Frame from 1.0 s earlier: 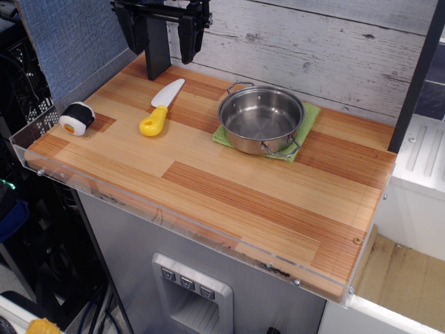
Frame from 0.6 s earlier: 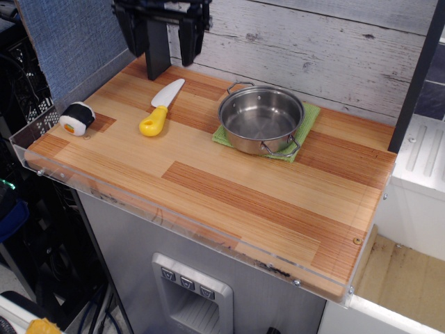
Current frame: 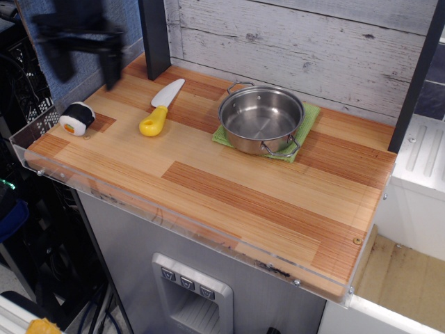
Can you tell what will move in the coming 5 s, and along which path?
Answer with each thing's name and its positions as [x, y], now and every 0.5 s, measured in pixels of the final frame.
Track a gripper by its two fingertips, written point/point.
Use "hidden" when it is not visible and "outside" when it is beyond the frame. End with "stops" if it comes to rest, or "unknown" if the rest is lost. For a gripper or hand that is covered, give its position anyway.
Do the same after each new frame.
toy sushi roll: [77, 118] [77, 118] [77, 118] [77, 119] [79, 123] [84, 121] [96, 96] [169, 52] [265, 84] [247, 99] [247, 127]
black robot gripper: [64, 81]/[111, 90] [35, 103]/[78, 111] [58, 106]/[99, 114] [68, 112]/[106, 121] [70, 118]/[101, 128] [73, 119]/[99, 128] [83, 95]/[110, 101] [154, 50]/[183, 55] [251, 84]/[280, 90] [229, 89]/[264, 95] [220, 88]/[270, 94]

